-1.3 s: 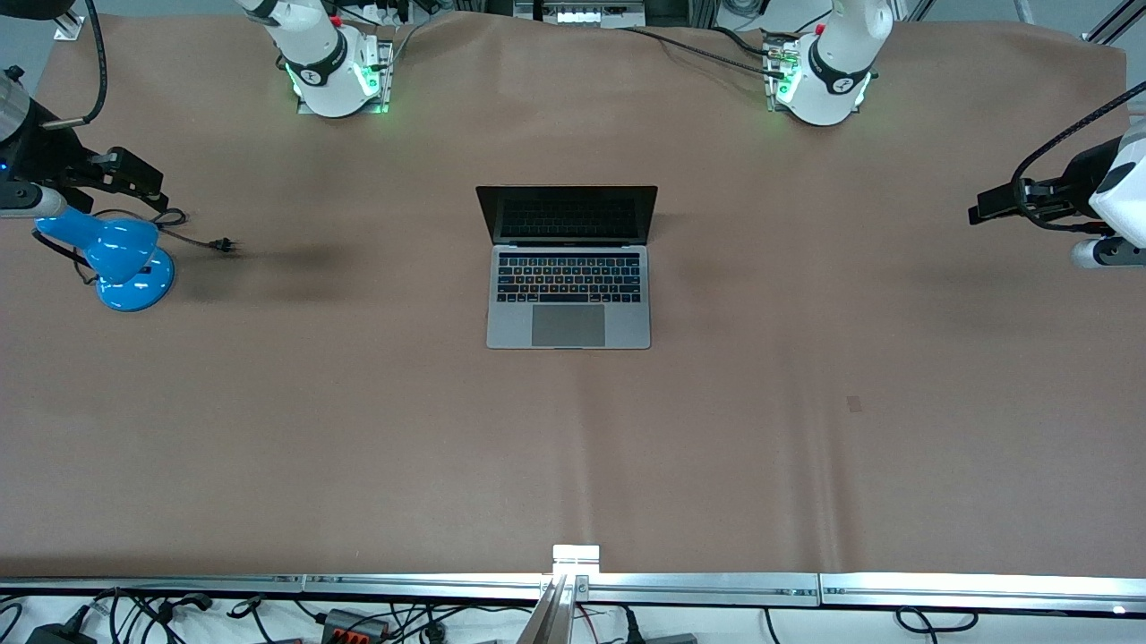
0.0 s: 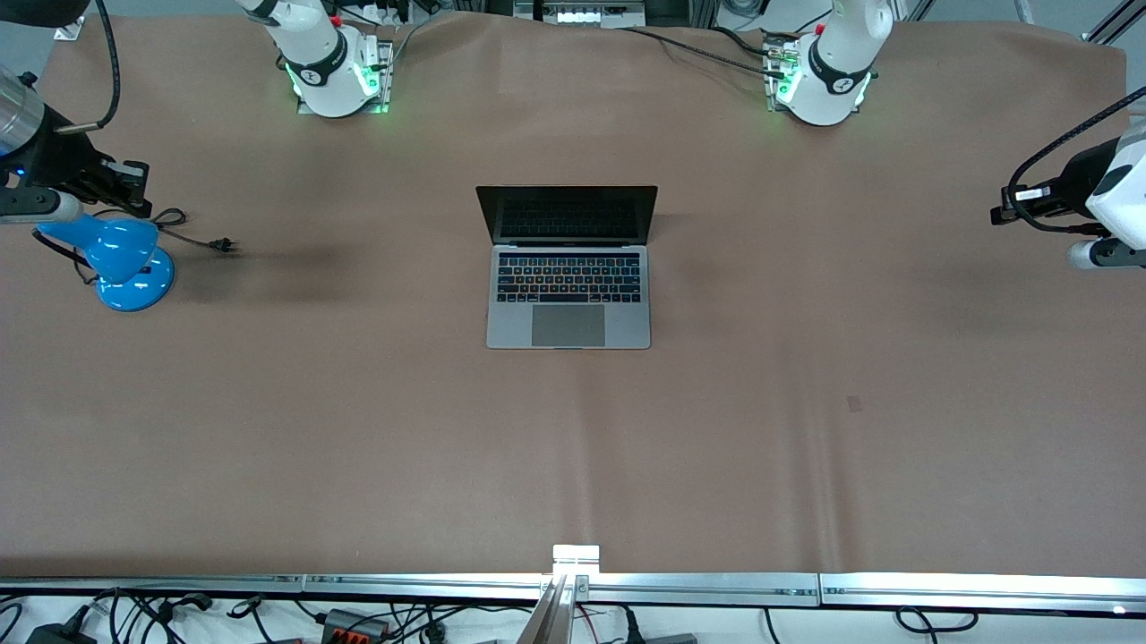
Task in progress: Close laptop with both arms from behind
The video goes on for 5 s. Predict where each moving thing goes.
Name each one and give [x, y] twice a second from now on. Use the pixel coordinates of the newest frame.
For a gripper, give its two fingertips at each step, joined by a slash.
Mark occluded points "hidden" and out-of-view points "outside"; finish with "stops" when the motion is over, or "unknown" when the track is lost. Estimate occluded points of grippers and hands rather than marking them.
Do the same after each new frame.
silver laptop: [568, 268] [568, 268] [568, 268] [568, 268] [568, 268] [568, 279] [568, 289] stops
robot's left gripper: [994, 218]/[994, 218] [958, 218]/[959, 219] [797, 219]/[797, 220] [725, 168]/[726, 168] [670, 169]/[670, 169] [651, 191]/[651, 191] [634, 208]/[635, 208] [628, 245]/[628, 245] [634, 277]/[635, 277] [629, 287]/[629, 287] [674, 290]/[674, 290]
robot's right gripper: [146, 212]/[146, 212] [260, 215]/[261, 215] [423, 176]/[423, 176] [495, 136]/[496, 135] [503, 163]/[503, 163] [492, 194]/[493, 194] [487, 233]/[488, 233] [491, 279]/[492, 279] [496, 308]/[496, 308] [492, 315]/[493, 315] [485, 331]/[485, 331]

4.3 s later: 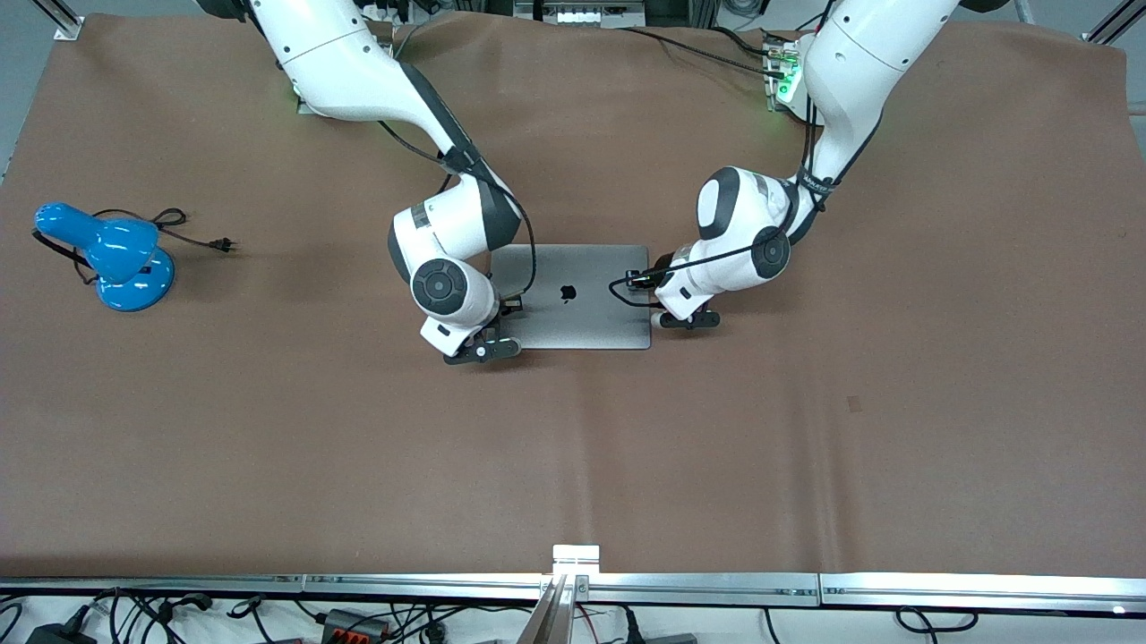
robot's left gripper: [628, 286]/[629, 286] [647, 292]/[647, 292] [773, 274]/[774, 274] [952, 255]/[966, 255] [976, 220]/[1035, 216] [952, 218]/[1021, 214] stops
robot's right gripper: [493, 314]/[494, 314] [491, 321]/[491, 321] [447, 334]/[448, 334] [335, 312]/[351, 312] [211, 308]/[274, 318] [77, 318]/[141, 328] [45, 308]/[116, 315] [66, 275]/[136, 278] [79, 228]/[148, 229] stops

